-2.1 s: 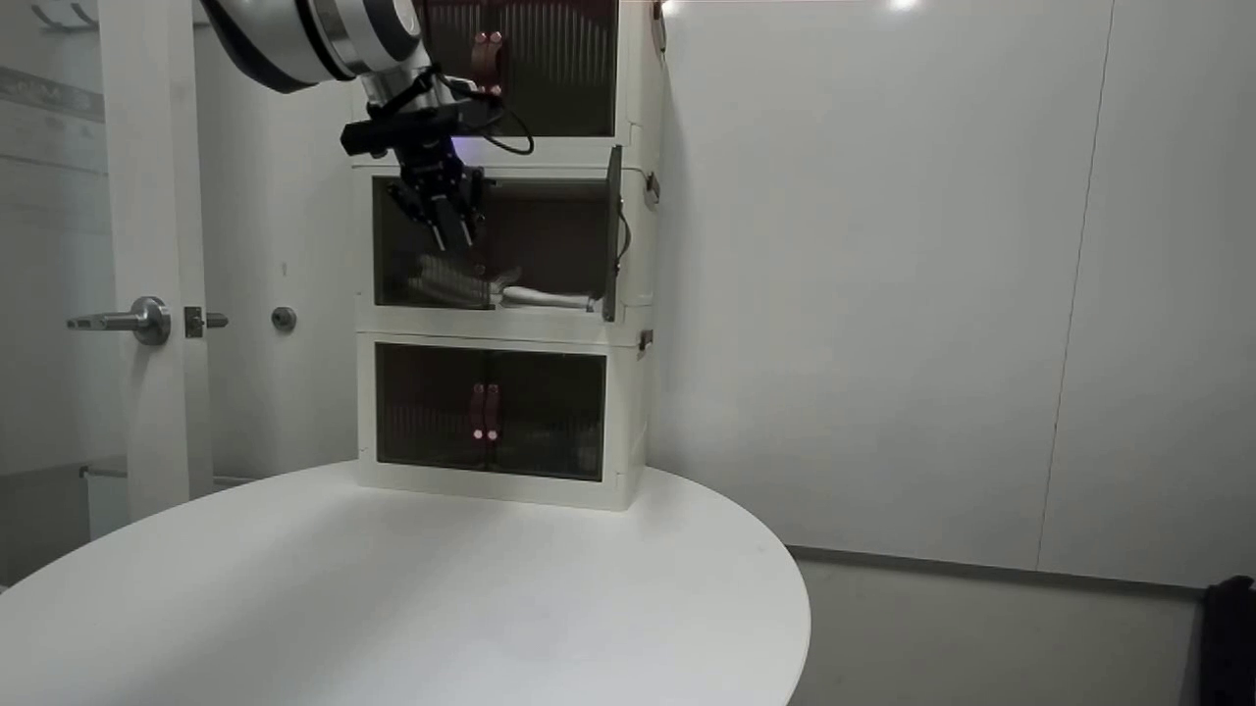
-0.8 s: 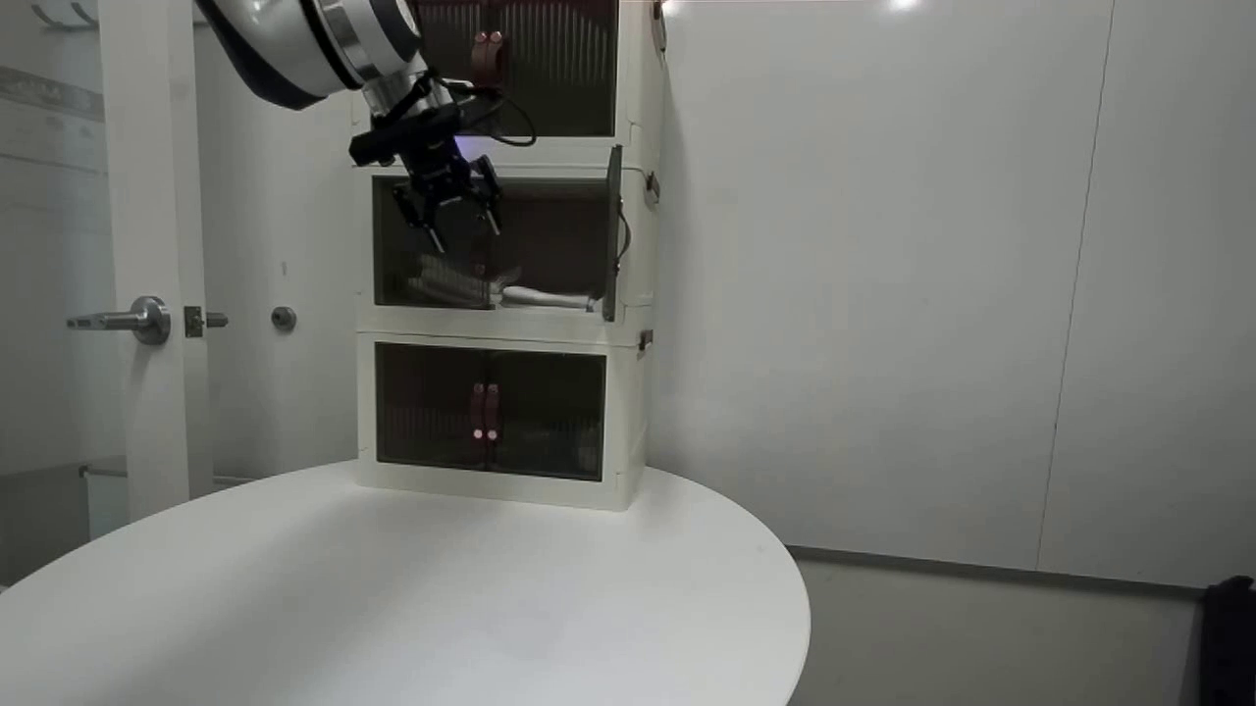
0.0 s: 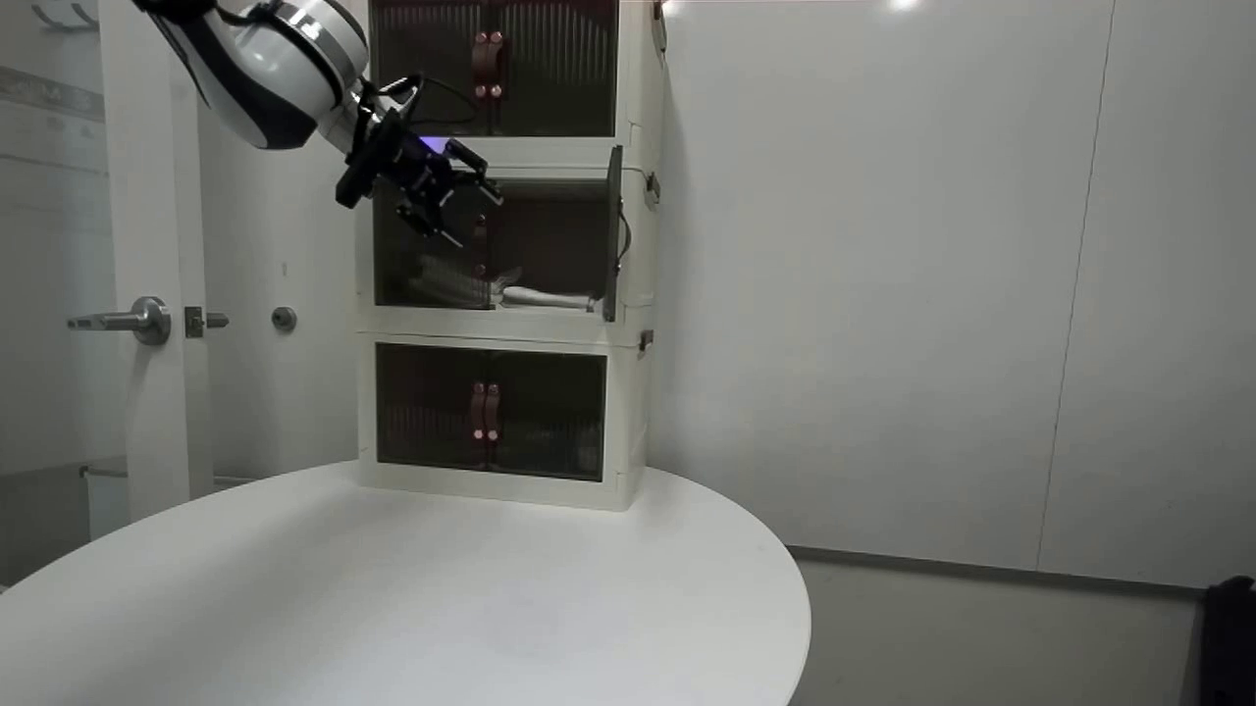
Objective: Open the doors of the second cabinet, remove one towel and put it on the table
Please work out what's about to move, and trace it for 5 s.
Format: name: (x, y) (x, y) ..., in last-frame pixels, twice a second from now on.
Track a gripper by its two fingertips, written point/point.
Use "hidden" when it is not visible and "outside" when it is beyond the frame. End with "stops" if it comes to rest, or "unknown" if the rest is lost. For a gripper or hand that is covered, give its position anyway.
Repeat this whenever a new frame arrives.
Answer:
gripper: (500, 203)/(466, 242) (506, 207)/(483, 244) (507, 230)/(495, 248) (484, 235)/(452, 268) (491, 220)/(458, 256) (505, 213)/(474, 250) (505, 221)/(486, 245) (492, 244)/(489, 248) stops

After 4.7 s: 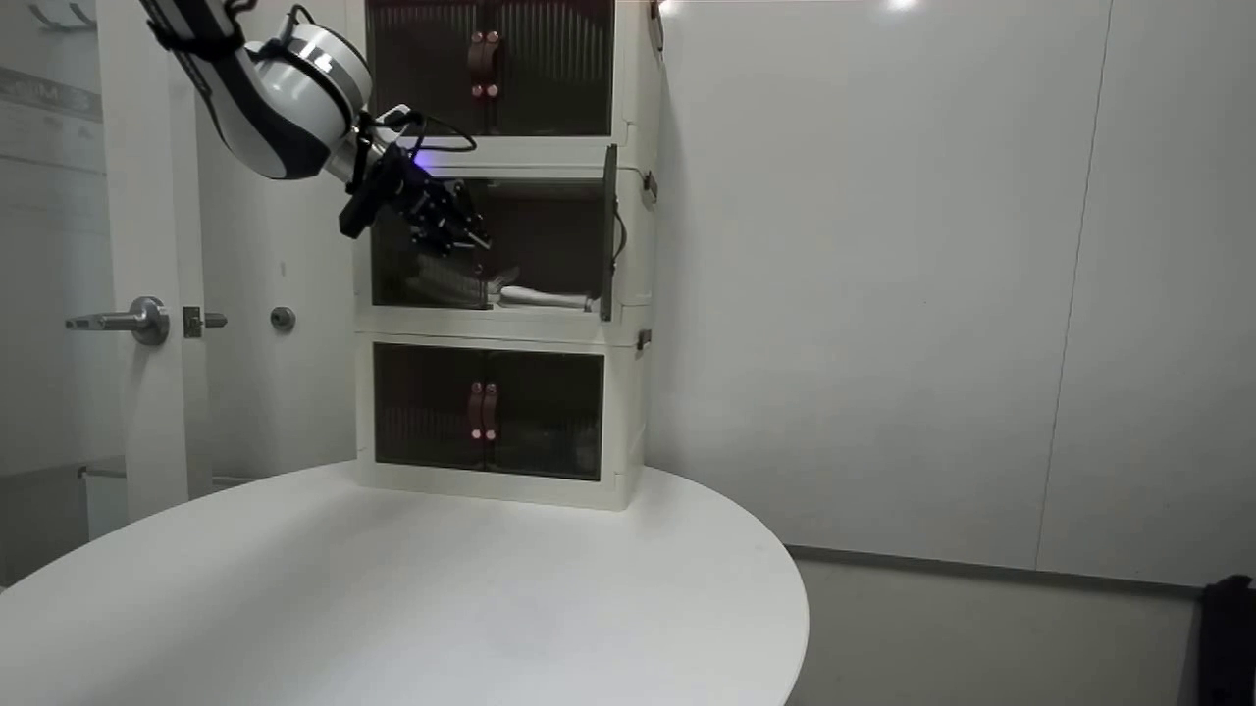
gripper: (488, 246)/(485, 248) (487, 246)/(484, 248) (482, 245)/(479, 248) (477, 245)/(475, 248) (476, 245)/(473, 248) (472, 243)/(470, 246) (436, 232)/(435, 240) (414, 246)/(410, 288) (404, 249)/(395, 305) (407, 242)/(378, 288) (397, 217)/(352, 251)

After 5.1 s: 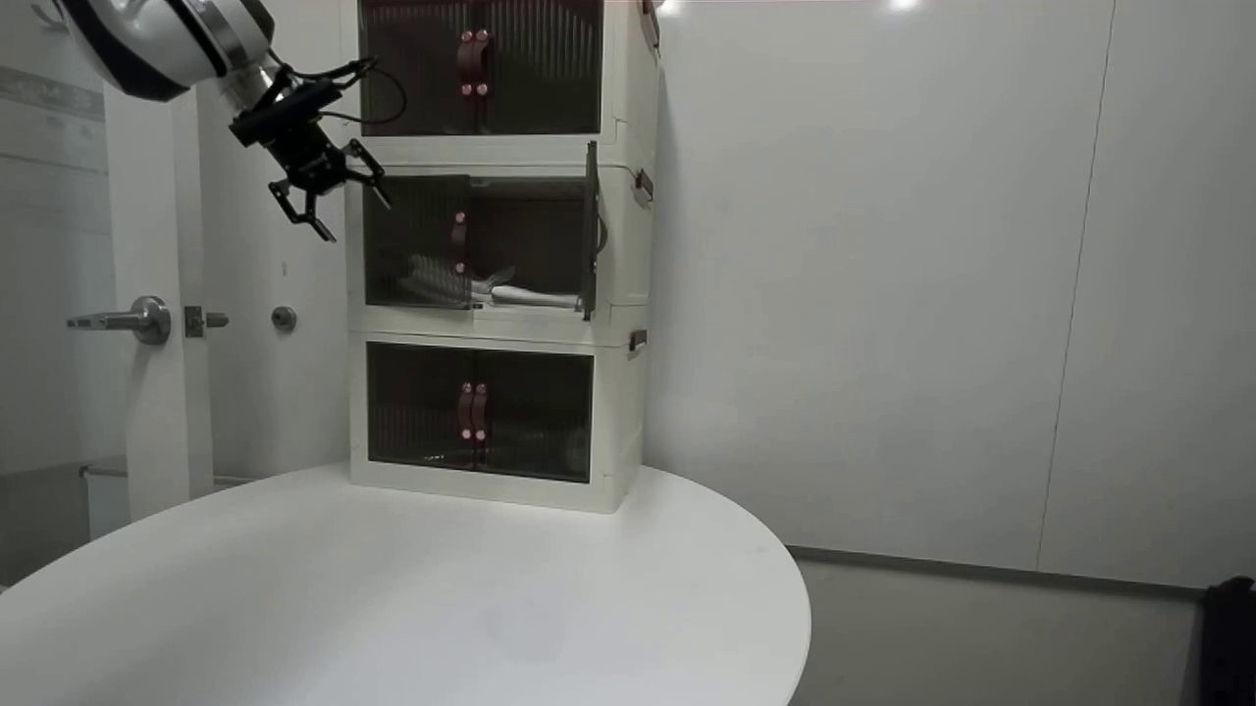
tinted ribbed cabinet door: (416, 241) (416, 241) (416, 241) (416, 241) (416, 241) (416, 241) (412, 241) (381, 238) (350, 236) (309, 234) (275, 232)
white towel with blue stripes: (534, 296) (534, 296) (534, 296) (534, 296) (534, 296) (534, 296) (531, 296) (514, 294) (497, 292) stops
gripper: (390, 210)/(341, 241) (406, 165)/(349, 191) (469, 157)/(414, 186) (497, 168)/(448, 197) (488, 200)/(438, 221) (479, 214)/(427, 231) (477, 214)/(425, 232) (445, 210)/(388, 223) (374, 211)/(306, 217) (300, 205)/(223, 210) (240, 214)/(161, 222)

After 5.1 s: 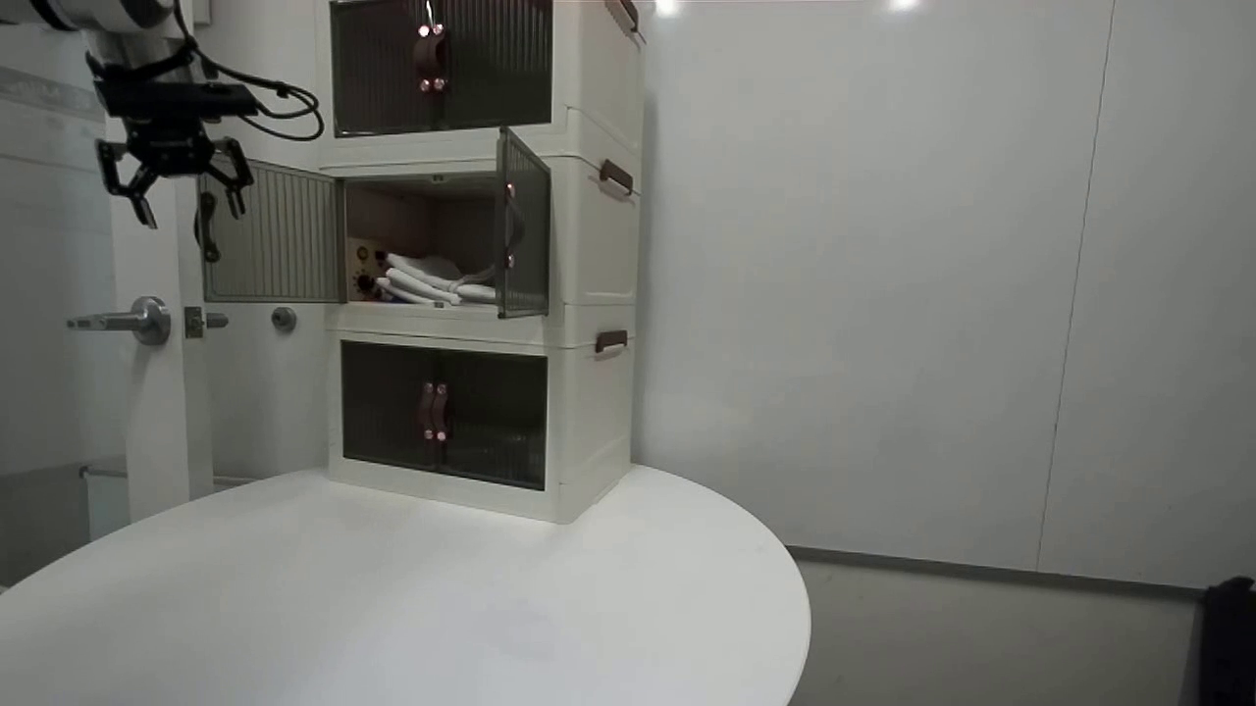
tinted ribbed cabinet door: (271, 231) (269, 231) (269, 231) (270, 231) (317, 233) (338, 234) stops
gripper: (238, 217)/(160, 227) (243, 234)/(170, 246) (239, 220)/(164, 228) (225, 160)/(147, 159) (227, 112)/(150, 107) (298, 101)/(233, 100) (361, 111)/(301, 118) (410, 131)/(349, 142) (453, 153)/(390, 172) (493, 191)/(435, 219) (504, 231)/(458, 268)

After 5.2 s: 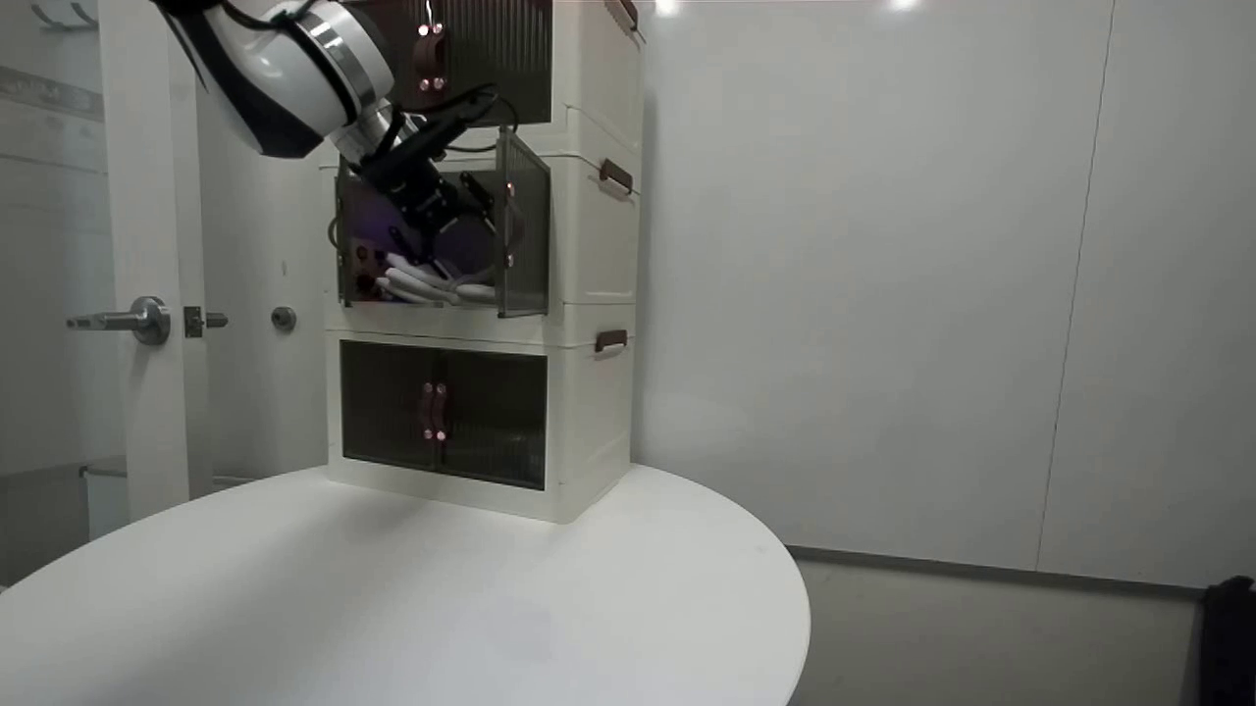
tinted ribbed cabinet door: (345, 235) (326, 233) (305, 233) (296, 233) (289, 232) stops
white towel with blue stripes: (494, 292) (494, 292) (494, 292) (494, 292) (494, 292) (495, 292) (494, 292) (479, 285) (440, 261) (396, 263) (342, 316)
gripper: (498, 241)/(455, 279) (496, 236)/(460, 277) (493, 248)/(459, 290) (498, 260)/(474, 290) (501, 257)/(470, 299) (503, 270)/(482, 299) (496, 288)/(493, 293) (472, 276)/(468, 280) (438, 221)/(433, 224) (383, 217)/(378, 220) (360, 266)/(354, 268)

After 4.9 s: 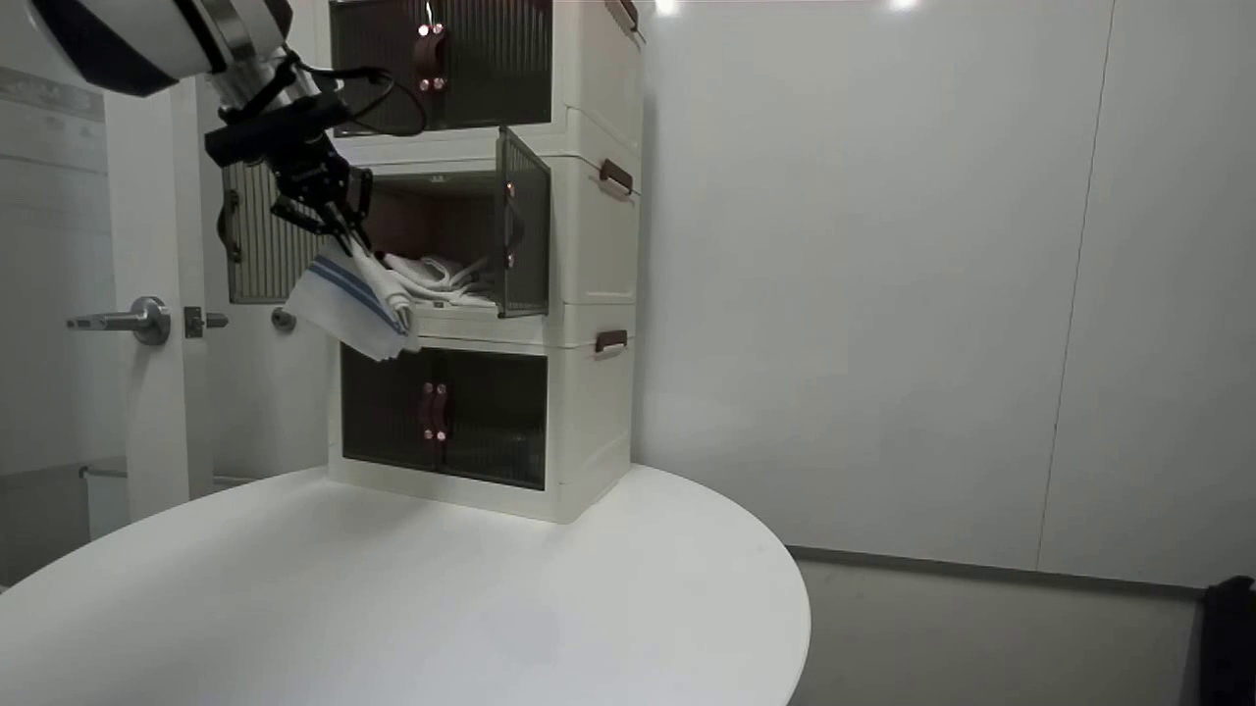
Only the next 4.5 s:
white towel with blue stripes: (355, 302) (304, 353) (250, 402) (242, 435) (256, 519) (261, 553) stops
gripper: (367, 254)/(361, 256) (323, 306)/(316, 308) (278, 353)/(269, 354) (258, 383)/(249, 383) (272, 396)/(224, 391) (317, 372)/(230, 366) (335, 337)/(248, 342) (325, 306)/(240, 310) (314, 268)/(231, 273) (307, 253)/(222, 259)

